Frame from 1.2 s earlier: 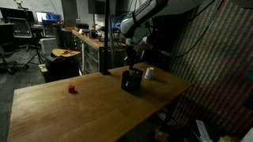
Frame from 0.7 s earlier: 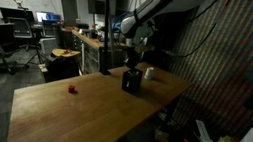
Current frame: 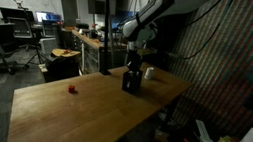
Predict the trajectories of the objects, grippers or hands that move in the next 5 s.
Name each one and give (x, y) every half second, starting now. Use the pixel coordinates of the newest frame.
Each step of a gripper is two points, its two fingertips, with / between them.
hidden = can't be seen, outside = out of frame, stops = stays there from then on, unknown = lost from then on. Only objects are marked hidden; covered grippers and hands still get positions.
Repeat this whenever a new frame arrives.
gripper: (135, 76)/(135, 76) (136, 75)/(135, 75) (133, 72)/(132, 72) (130, 70)/(130, 71) (130, 70)/(130, 70) (132, 69)/(132, 70) (133, 69)/(132, 69) (132, 71)/(131, 71) (132, 72)/(131, 72) (134, 77)/(133, 78) (134, 81)/(134, 81)

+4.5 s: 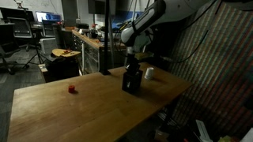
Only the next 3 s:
gripper: (134, 78)/(133, 78) (134, 81)/(134, 81) (133, 77)/(133, 77) (131, 65)/(131, 65) (131, 59)/(130, 59) stops

